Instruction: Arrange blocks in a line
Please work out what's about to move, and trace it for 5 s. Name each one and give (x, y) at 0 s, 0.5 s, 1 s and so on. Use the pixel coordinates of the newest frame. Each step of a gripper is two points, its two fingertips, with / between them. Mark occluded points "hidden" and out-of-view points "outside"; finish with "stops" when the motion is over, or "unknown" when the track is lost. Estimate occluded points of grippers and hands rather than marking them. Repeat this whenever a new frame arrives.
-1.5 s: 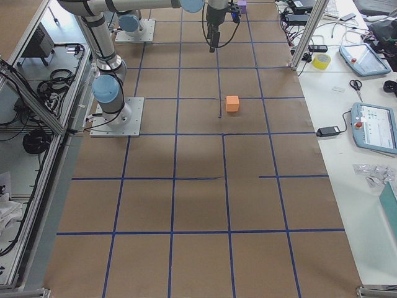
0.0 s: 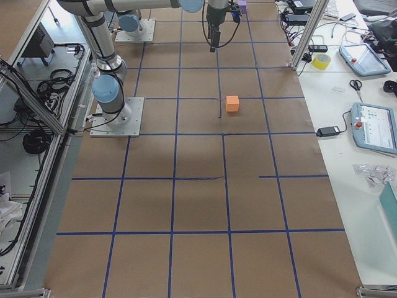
orange block: (232, 104) (232, 104) (232, 104) (232, 104) (232, 104) (232, 104) (232, 104) (232, 104) (232, 104) (234, 94) (237, 84)
robot's right gripper: (211, 40)/(213, 52) (210, 40)/(212, 52) (211, 41)/(213, 53) (214, 49)/(217, 62) (228, 71)/(230, 84) (238, 85)/(240, 98) (237, 91)/(238, 104) (235, 96)/(236, 108) (234, 97)/(235, 110) (233, 100)/(234, 110) (237, 89)/(238, 97)

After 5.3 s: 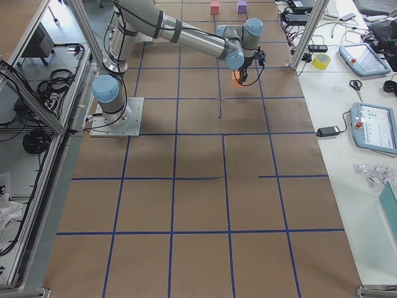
orange block: (238, 79) (236, 64) (234, 60) (233, 58) stops
robot's right gripper: (239, 76)/(240, 83) (237, 62)/(237, 69) (236, 58)/(235, 64) (234, 56)/(233, 63) (234, 50)/(233, 60) (239, 43)/(237, 54) (239, 45)/(239, 57) (223, 47)/(225, 59) (216, 45)/(217, 57) (212, 42)/(213, 54) (210, 41)/(211, 53)

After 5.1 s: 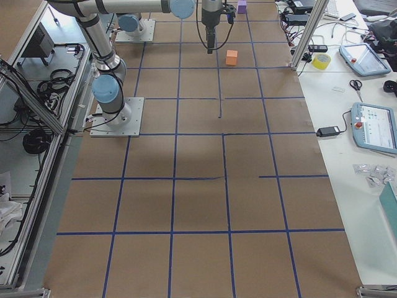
robot's left gripper: outside outside outside outside outside outside outside outside (234, 0)/(237, 6) (245, 25)/(247, 32) (242, 43)/(243, 51)
robot's right gripper: (209, 41)/(210, 54) (205, 43)/(206, 55) (203, 43)/(204, 55) (203, 44)/(203, 56) (203, 44)/(203, 56) stops

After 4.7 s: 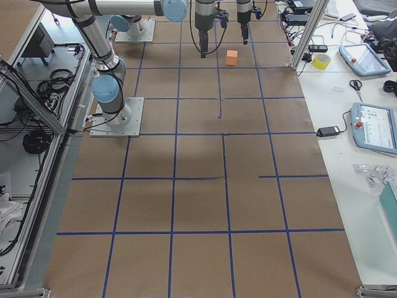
orange block: (231, 58) (231, 58) (232, 56) (236, 49) (241, 29) (240, 16) (237, 9) (233, 2) (231, 3) (230, 7) (229, 8)
robot's left gripper: (244, 36)/(246, 43) (238, 47)/(239, 55) (230, 53)/(231, 61) (232, 54)/(232, 58) (239, 28)/(241, 31) (239, 6)/(241, 10) outside/(233, 3) outside/(233, 1) (230, 1)/(231, 4) (229, 5)/(229, 8) (227, 3)/(229, 9)

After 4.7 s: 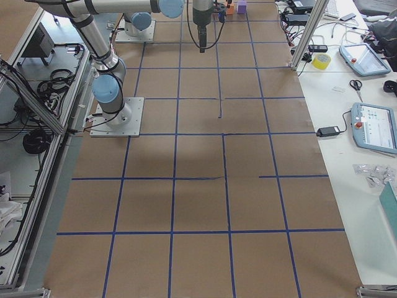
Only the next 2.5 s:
robot's left gripper: (228, 5)/(229, 9) (227, 2)/(229, 8) outside/(228, 1) outside/(229, 1) outside outside

